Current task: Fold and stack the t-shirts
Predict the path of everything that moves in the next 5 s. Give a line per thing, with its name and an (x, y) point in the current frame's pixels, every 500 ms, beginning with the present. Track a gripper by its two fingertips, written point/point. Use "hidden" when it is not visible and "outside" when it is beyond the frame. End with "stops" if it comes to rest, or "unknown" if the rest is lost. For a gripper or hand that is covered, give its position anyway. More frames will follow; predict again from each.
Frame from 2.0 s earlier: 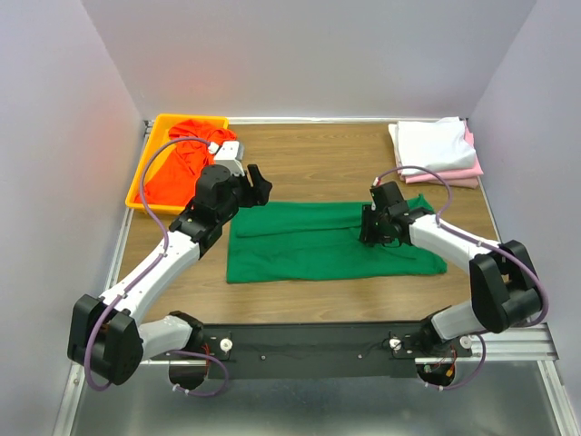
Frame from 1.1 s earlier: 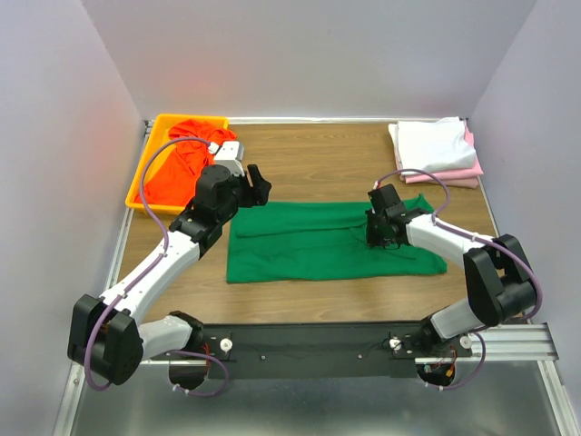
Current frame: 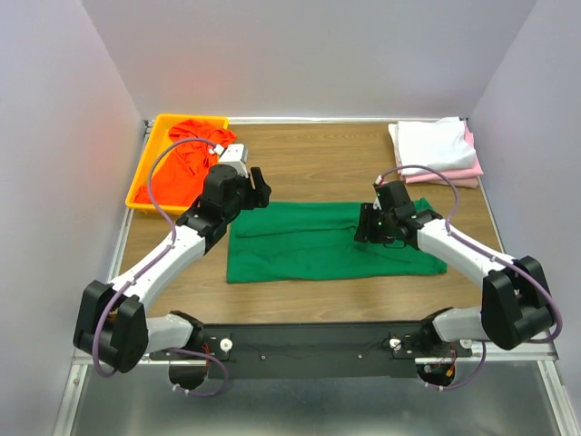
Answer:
green t-shirt: (332, 241) (332, 241) (330, 239) (321, 235) stops
robot's left gripper: (250, 188)/(270, 188) (273, 203)/(291, 204) (276, 226)/(293, 227) (259, 220)/(276, 219) (253, 203)/(271, 202) (303, 208)/(321, 212) (341, 226)/(357, 233) (339, 231)/(354, 237) (339, 235)/(346, 238) (342, 235)/(342, 235) (340, 235)/(340, 235)
robot's right gripper: (356, 237)/(370, 238) (374, 237)/(392, 240) (371, 239)/(387, 242) (358, 233)/(373, 236) (365, 231)/(383, 234) (381, 246)/(396, 249) (385, 252)/(395, 254) (392, 253)/(392, 253) (391, 253)/(391, 253) (388, 249)/(388, 249) (385, 249)/(385, 249)

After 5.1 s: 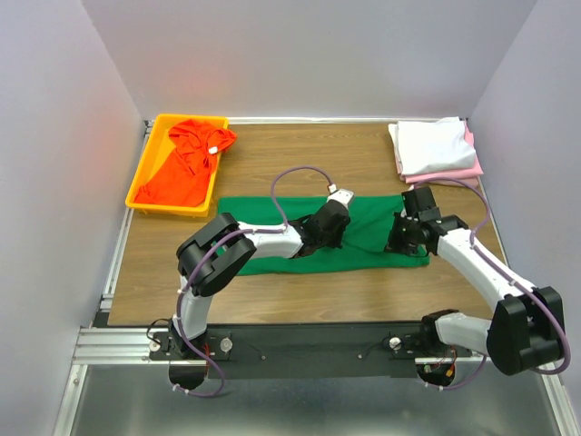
green t-shirt: (319, 234) (318, 235) (317, 235) (316, 235) (316, 235) (316, 235) (313, 228) (311, 226) (312, 229) (312, 229) (327, 226)
robot's left gripper: (340, 235)/(340, 235) (338, 237)/(338, 237) (336, 237)/(336, 237) (325, 233)/(341, 240) (290, 216)/(310, 220) (271, 213)/(292, 214) (268, 219)/(288, 218) (273, 241)/(293, 240) (267, 243)/(288, 242) (266, 253)/(286, 252) (301, 263)/(320, 262)
robot's right gripper: (386, 249)/(386, 249) (385, 252)/(385, 252) (384, 255)/(384, 255) (380, 253)/(390, 256) (367, 228)/(380, 232) (356, 216)/(369, 220) (347, 199)/(359, 202) (333, 181)/(344, 184) (334, 182)/(345, 184) (342, 203)/(354, 204) (336, 193)/(347, 195)

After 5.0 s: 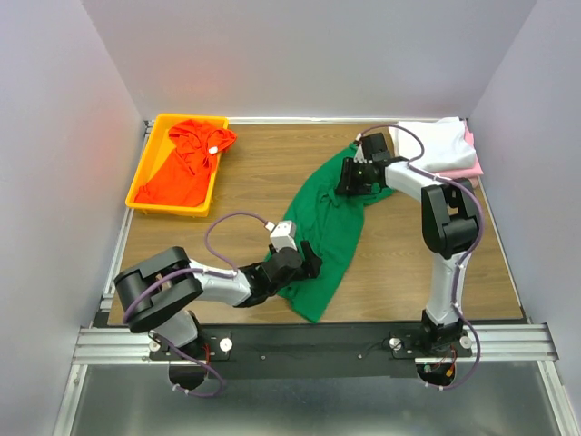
robot's left gripper: (301, 263)/(321, 262) (332, 286)/(351, 288) (322, 290)/(343, 293) (299, 292)/(320, 294) (285, 304)/(303, 304) (294, 310)/(303, 309) (296, 312)/(296, 312) (284, 311)/(284, 311) stops
robot's right gripper: (336, 193)/(347, 195) (327, 180)/(338, 181) (326, 181)/(337, 182) (350, 192)/(363, 192) (370, 256)/(385, 259) (369, 264)/(384, 267) (366, 268)/(381, 271) (361, 288)/(376, 290) (369, 304)/(381, 306) (371, 314)/(379, 316) (371, 317)/(371, 317)

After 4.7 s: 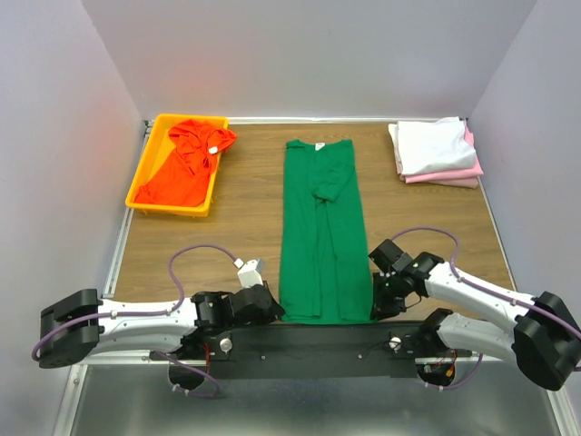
green t-shirt: (324, 236) (323, 235) (323, 225) (322, 214) (323, 205) (324, 198) (322, 194) stops
robot's left gripper: (283, 310)/(283, 310) (286, 303)/(286, 303) (287, 285)/(287, 285) (287, 259)/(287, 259) (284, 229)/(284, 229) (287, 209)/(287, 209) (289, 199)/(289, 199) (277, 189)/(289, 189) (270, 189)/(287, 189) (280, 221)/(296, 222) (277, 228)/(294, 228)
robot's right gripper: (371, 317)/(375, 318) (368, 309)/(368, 309) (367, 288)/(367, 288) (356, 258)/(356, 258) (360, 228)/(360, 228) (361, 213)/(361, 213) (361, 198)/(361, 198) (352, 192)/(367, 194) (352, 187)/(372, 189) (358, 226)/(377, 228) (360, 230)/(373, 232)

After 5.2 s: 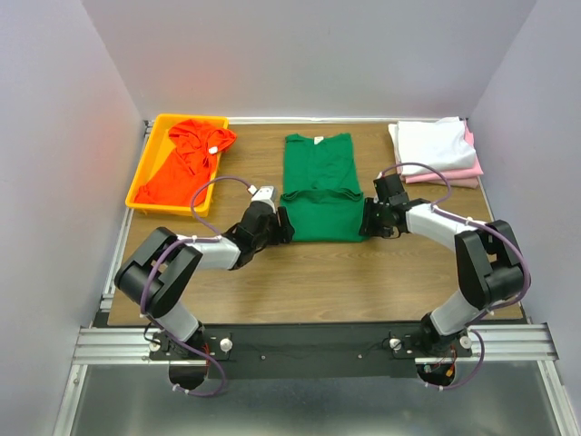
green t-shirt: (322, 190) (322, 190) (322, 190) (322, 193) (325, 204) (329, 208) (333, 213) (334, 196) (332, 183) (330, 178) (328, 175)
robot's left gripper: (277, 229)/(293, 229) (281, 232)/(292, 232) (287, 235)/(293, 235) (292, 239)/(292, 239) (290, 242)/(290, 242) (293, 248)/(293, 248) (302, 237)/(302, 237) (297, 207)/(297, 207) (296, 182)/(296, 182) (273, 161)/(289, 156) (277, 173)/(293, 170)
robot's right gripper: (360, 232)/(370, 234) (361, 231)/(366, 232) (361, 231)/(366, 232) (363, 235)/(363, 235) (371, 234)/(371, 234) (380, 234)/(380, 234) (378, 212)/(378, 212) (371, 177)/(371, 177) (365, 153)/(365, 153) (343, 127)/(364, 131) (350, 144)/(372, 146)

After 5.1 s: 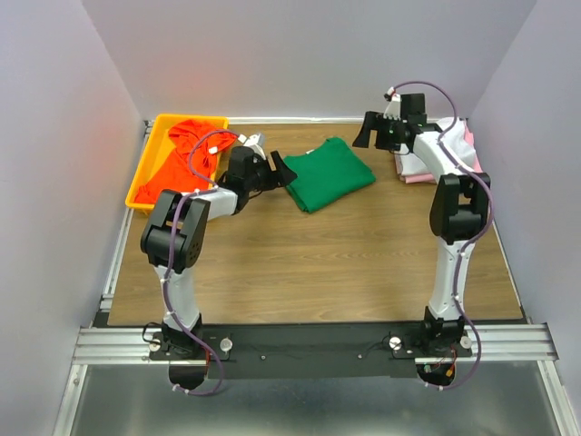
green t-shirt: (328, 174) (328, 174) (328, 174) (327, 175) (327, 176) (333, 175) (360, 163) (385, 139) (397, 125) (420, 123) (430, 123)
robot's left gripper: (279, 178)/(295, 174) (285, 185)/(301, 183) (289, 183)/(298, 182) (293, 184)/(294, 184) (293, 185)/(296, 185) (286, 181)/(303, 182) (280, 189)/(298, 190) (279, 194)/(296, 195) (278, 199)/(295, 200) stops
robot's right gripper: (353, 145)/(373, 147) (353, 159)/(367, 161) (350, 161)/(364, 163) (337, 166)/(349, 167) (332, 175)/(333, 175) (343, 164)/(343, 164) (373, 152)/(373, 152) (394, 124)/(394, 124) (403, 113)/(403, 113) (430, 111)/(430, 111) (435, 117)/(463, 113)

